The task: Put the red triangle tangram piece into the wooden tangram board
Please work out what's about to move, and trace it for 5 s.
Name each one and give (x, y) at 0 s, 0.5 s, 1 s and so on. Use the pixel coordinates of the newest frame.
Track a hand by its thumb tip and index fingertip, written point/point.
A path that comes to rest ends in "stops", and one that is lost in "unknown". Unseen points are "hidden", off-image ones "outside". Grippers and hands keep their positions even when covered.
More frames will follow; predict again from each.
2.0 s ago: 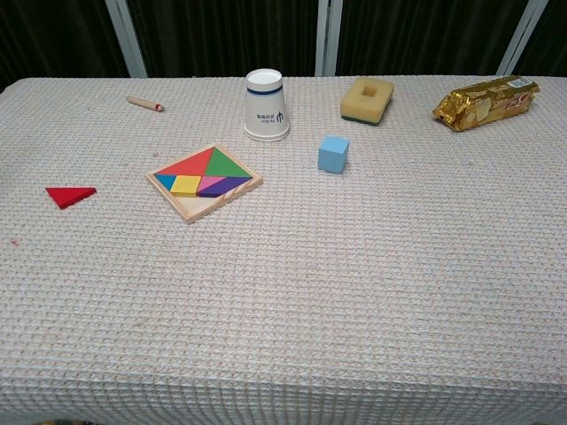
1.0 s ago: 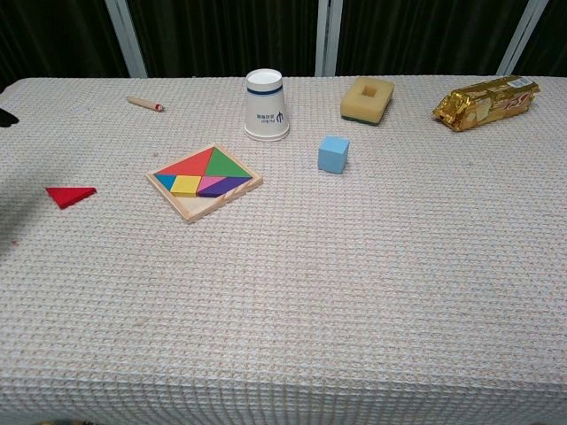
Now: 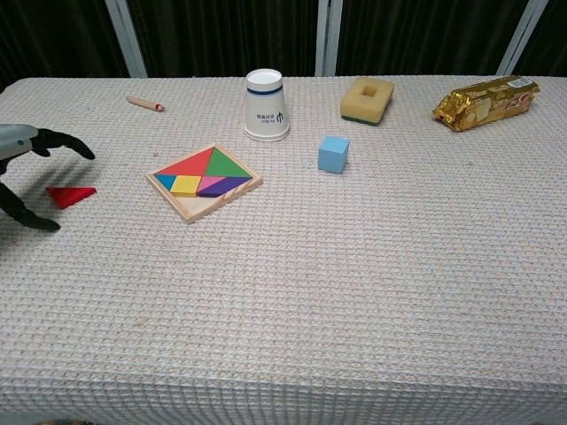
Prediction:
red triangle tangram piece: (68, 196) (68, 196) (68, 196) (69, 195) (70, 194) (71, 193) (85, 184) (165, 191) (184, 190) (182, 185) (198, 189)
left robot hand: (58, 228)/(93, 158) (57, 221)/(88, 160) (60, 215)/(84, 170) (63, 212)/(83, 177) (66, 211)/(81, 182) (67, 210)/(78, 183) (81, 200)/(91, 174) (160, 208)/(172, 180) (183, 206)/(191, 180) (182, 201)/(187, 175) (199, 206)/(201, 179)

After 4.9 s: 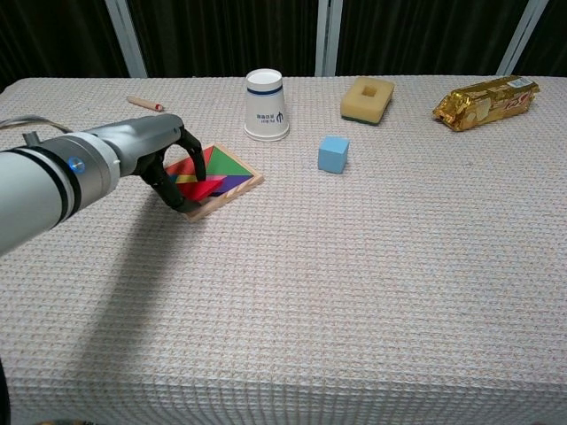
red triangle tangram piece: (198, 189) (200, 193) (205, 196) (207, 194) (206, 196) (206, 196) (206, 196) (206, 196) (198, 194) (194, 196) (191, 197)
left robot hand: (198, 205)/(201, 179) (202, 210)/(204, 183) (203, 213)/(207, 186) (206, 207)/(214, 182) (208, 203)/(218, 166) (229, 197)/(239, 147) (232, 200)/(242, 151) (224, 199)/(233, 151) (212, 199)/(218, 151) (210, 197)/(217, 148) (168, 181)/(177, 125)

